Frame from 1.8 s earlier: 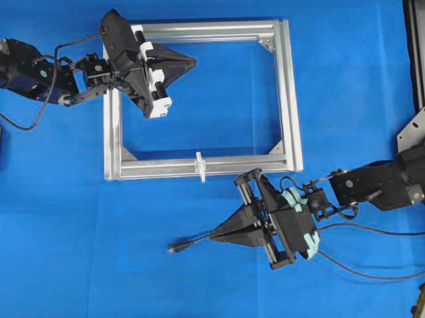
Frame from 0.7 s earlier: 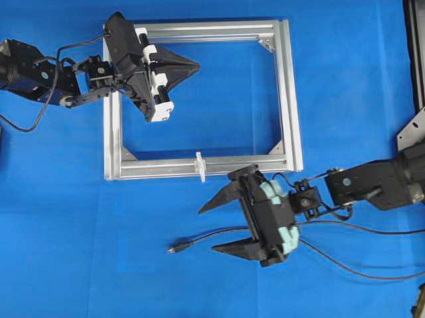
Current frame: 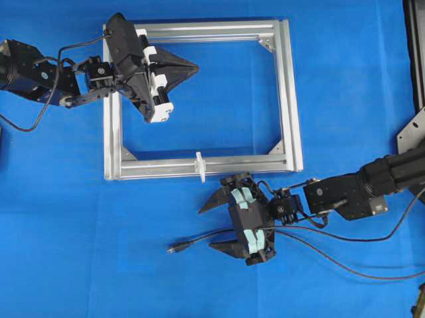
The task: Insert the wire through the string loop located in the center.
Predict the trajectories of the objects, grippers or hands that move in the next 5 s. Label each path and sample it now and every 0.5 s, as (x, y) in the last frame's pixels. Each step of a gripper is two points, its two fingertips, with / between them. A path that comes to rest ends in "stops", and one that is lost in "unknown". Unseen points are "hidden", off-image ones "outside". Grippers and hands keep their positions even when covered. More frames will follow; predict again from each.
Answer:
black wire with plug: (298, 240) (297, 236) (297, 235) (298, 235) (299, 233) (299, 233) (299, 233) (300, 232) (308, 227) (318, 219) (326, 206)
robot's left gripper: (195, 71)/(197, 74) (194, 72)/(196, 75) (192, 74)/(193, 78) (191, 75)/(193, 79) (191, 76)/(192, 80) (190, 76)/(192, 79) (190, 76)/(191, 80) (190, 77)/(191, 80) (189, 77)/(190, 81) stops
robot's right gripper: (207, 249)/(199, 214) (202, 235)/(201, 229) (199, 234)/(199, 233) (205, 234)/(204, 232) (207, 233)/(206, 232) (206, 233)/(206, 232) (206, 233)/(206, 232) (206, 233)/(206, 232) (212, 231)/(212, 230) (252, 219)/(252, 218) (258, 212)/(258, 211)

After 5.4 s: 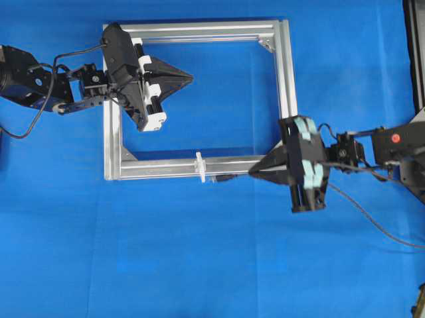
black wire with plug: (325, 184) (325, 182) (325, 180) (325, 179) (325, 179) (325, 178) (319, 183) (308, 191) (304, 193) (301, 194) (299, 196)
robot's left gripper: (189, 80)/(190, 84) (189, 81)/(190, 85) (189, 81)/(190, 85) (189, 81)/(190, 85) (189, 81)/(190, 85) (189, 81)/(190, 85) (189, 81)/(191, 85) (189, 82)/(190, 86) (188, 83)/(189, 87) (182, 123)/(183, 127) (173, 175)/(172, 180)
robot's right gripper: (250, 176)/(250, 175) (249, 166)/(249, 164) (249, 165)/(249, 164) (249, 165)/(249, 164) (249, 165)/(249, 164) (249, 165)/(249, 164) (241, 166)/(241, 165) (217, 171)/(217, 170) (203, 173)/(203, 171) stops

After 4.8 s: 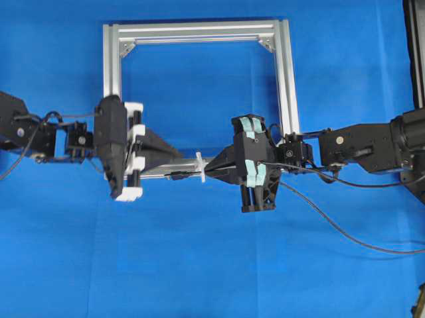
robot's left gripper: (177, 157)/(177, 161) (173, 177)/(172, 183) (173, 161)/(170, 204) (178, 162)/(175, 205) (177, 164)/(175, 206) (177, 163)/(175, 206) (177, 164)/(175, 206) (177, 167)/(175, 202) (178, 180)/(178, 187) stops
robot's right gripper: (203, 172)/(203, 171) (204, 174)/(204, 173) (203, 172)/(203, 171) (204, 173)/(204, 171) (204, 173)/(204, 171) (203, 173)/(203, 171) (203, 173)/(203, 172) (204, 173)/(204, 172) (204, 175)/(204, 173) (204, 175)/(204, 174) (205, 200)/(203, 155)

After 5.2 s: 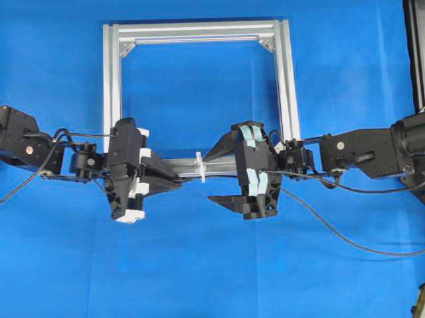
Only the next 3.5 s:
black wire with plug: (298, 200) (275, 211) (258, 214) (263, 215) stops
robot's left gripper: (176, 181)/(176, 187) (124, 172)/(123, 178) (91, 171)/(91, 177) (93, 155)/(88, 193) (97, 151)/(92, 190) (93, 145)/(87, 185) stops
robot's right gripper: (205, 203)/(203, 158) (209, 205)/(206, 161) (212, 205)/(209, 160) (212, 205)/(209, 159) (219, 203)/(215, 155) (226, 200)/(222, 149) stops

